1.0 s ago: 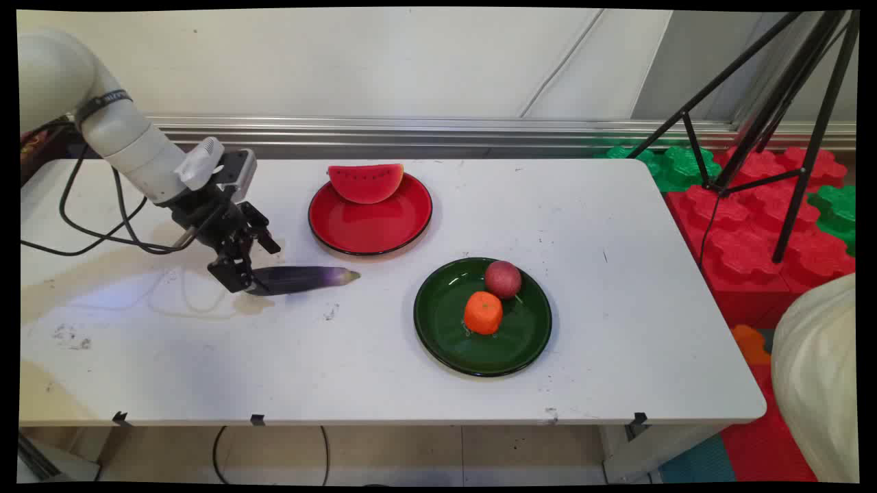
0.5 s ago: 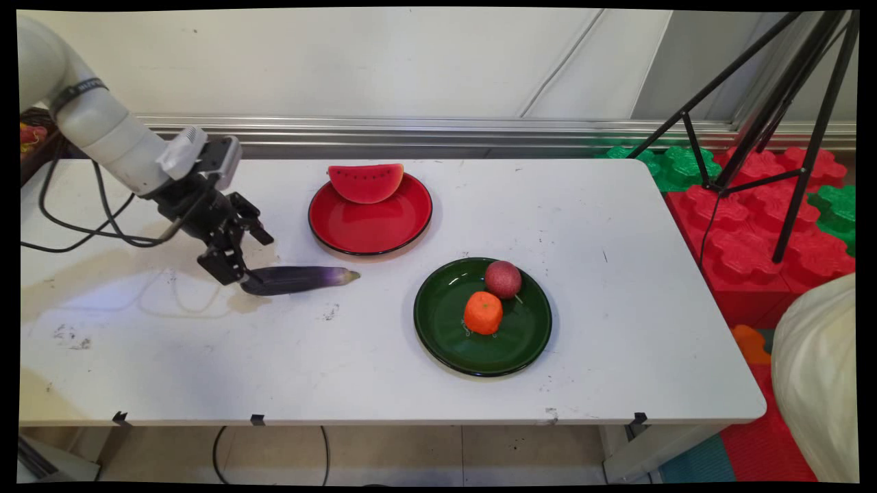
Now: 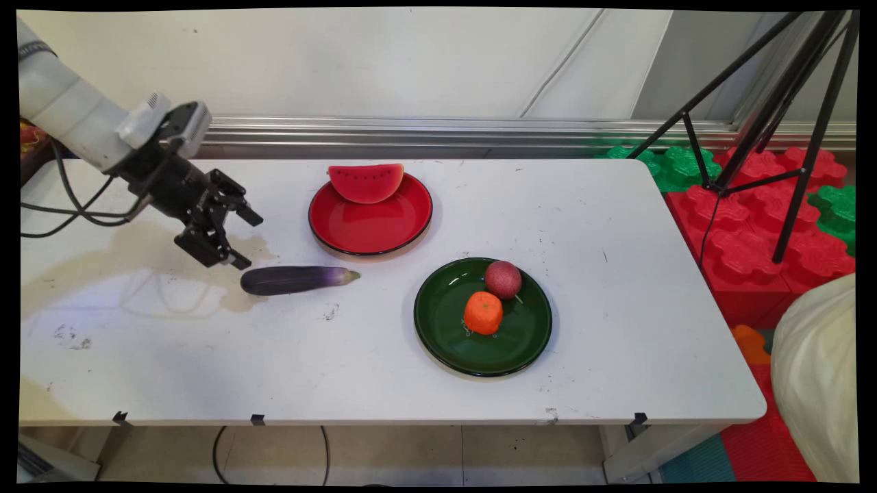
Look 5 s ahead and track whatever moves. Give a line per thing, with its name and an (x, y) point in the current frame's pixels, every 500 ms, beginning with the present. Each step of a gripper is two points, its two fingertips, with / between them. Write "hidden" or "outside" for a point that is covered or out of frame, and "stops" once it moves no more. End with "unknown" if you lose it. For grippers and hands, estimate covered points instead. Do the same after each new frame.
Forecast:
robot gripper: (248, 266)/(260, 222) (269, 253)/(283, 207) (305, 255)/(320, 207) (353, 273)/(364, 223) (403, 296)/(410, 246) (434, 309)/(438, 263) (458, 319)/(459, 276) (472, 326)/(472, 284) (483, 331)/(483, 291) stops

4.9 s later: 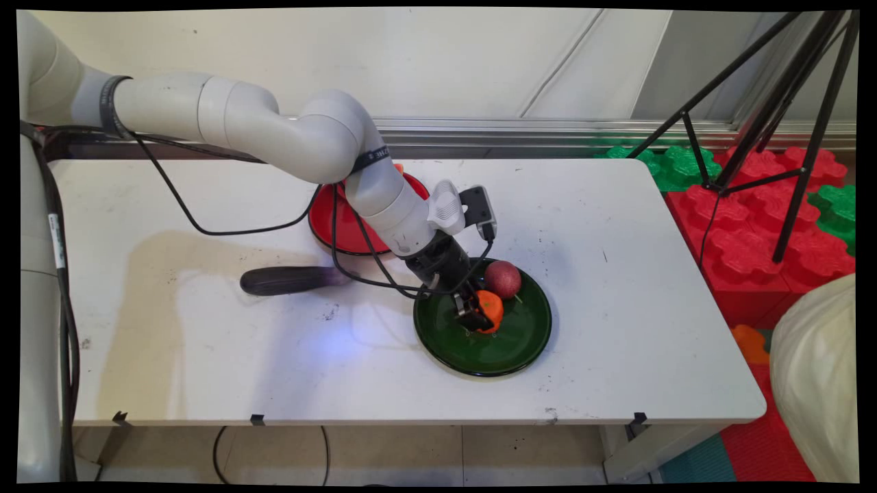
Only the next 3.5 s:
orange fruit: (484, 312) (480, 312) (473, 307) (459, 299) (414, 290) (371, 284) (337, 294) (302, 305)
robot gripper: (488, 326)/(486, 296) (486, 327)/(483, 296) (476, 322)/(475, 291) (460, 316)/(460, 283) (414, 306)/(416, 272) (370, 301)/(374, 265) (334, 311)/(341, 276) (299, 322)/(307, 287)

